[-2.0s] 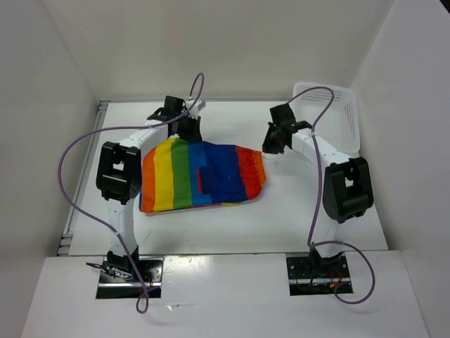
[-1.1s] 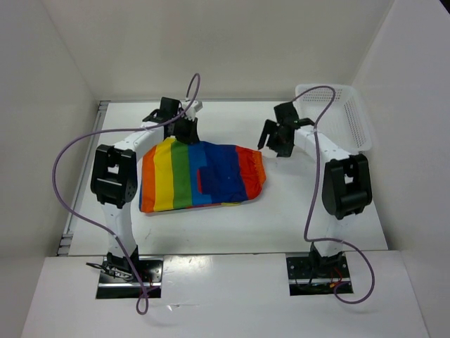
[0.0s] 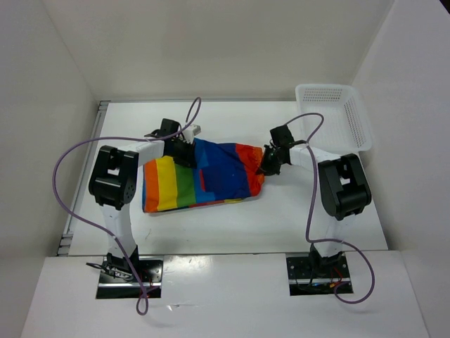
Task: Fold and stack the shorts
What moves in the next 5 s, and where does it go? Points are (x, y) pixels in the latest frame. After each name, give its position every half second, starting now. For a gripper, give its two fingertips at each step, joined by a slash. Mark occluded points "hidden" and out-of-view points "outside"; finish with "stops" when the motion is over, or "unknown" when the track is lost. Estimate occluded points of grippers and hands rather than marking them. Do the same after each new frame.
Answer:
rainbow striped shorts: (201, 175) (225, 160) (221, 154) (203, 148) (199, 148) (207, 148) (232, 155) (228, 158) (226, 159) stops
robot's left gripper: (196, 167)/(196, 167) (192, 161)/(193, 161) (186, 161)/(187, 161) (183, 159)/(184, 160) (159, 151)/(159, 151) (165, 153)/(166, 153) (198, 168)/(198, 168) (201, 169)/(201, 169) (199, 169)/(200, 169) (197, 169)/(198, 169) (193, 149)/(197, 151)
robot's right gripper: (258, 174)/(258, 174) (281, 153)/(281, 153) (266, 140)/(266, 140) (234, 140)/(234, 140) (240, 146)/(240, 146) (256, 148)/(256, 148) (264, 137)/(264, 137) (221, 144)/(221, 144) (208, 156)/(227, 154) (233, 139)/(235, 140) (236, 157)/(252, 158)

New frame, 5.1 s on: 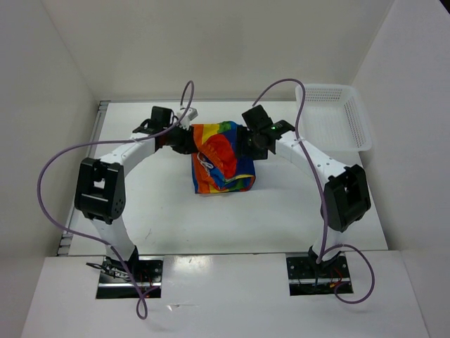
robot's left gripper: (196, 151)/(198, 151) (211, 161)/(219, 166) (215, 158)/(217, 159) (210, 146)/(210, 146) (212, 165)/(221, 169) (216, 167)/(217, 167) (202, 156)/(203, 156) (190, 164)/(202, 169) (190, 166)/(199, 169) (195, 168)/(200, 169) (199, 155)/(199, 155)
robot's right gripper: (236, 157)/(252, 158) (239, 156)/(254, 157) (241, 154)/(257, 156) (249, 151)/(265, 153) (250, 151)/(266, 153) (251, 151)/(267, 153) (254, 154)/(270, 157) (257, 157)/(273, 159) (258, 157)/(273, 159) (257, 157)/(273, 159) (245, 158)/(265, 161)

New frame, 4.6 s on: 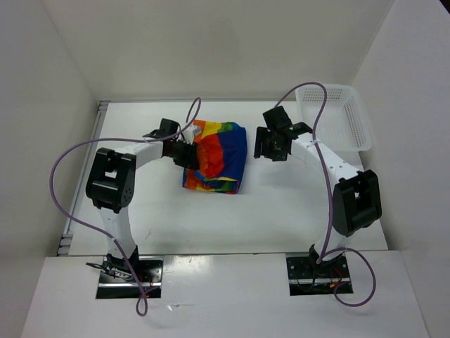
robot's left gripper: (196, 168)/(199, 169) (199, 152)/(199, 152) (195, 137)/(195, 137) (189, 147)/(189, 147) (185, 156)/(191, 158) (199, 122)/(199, 122) (214, 140)/(214, 140) (213, 143)/(213, 143) (201, 120)/(215, 126) (165, 117)/(182, 122) (148, 131)/(166, 133)
robot's right gripper: (257, 157)/(273, 159) (243, 159)/(263, 161) (231, 170)/(249, 172) (233, 172)/(244, 174) (237, 175)/(243, 177) (239, 139)/(239, 139) (236, 135)/(236, 135) (234, 145)/(234, 145) (233, 126)/(252, 132) (265, 122)/(289, 128) (283, 138)/(307, 146)

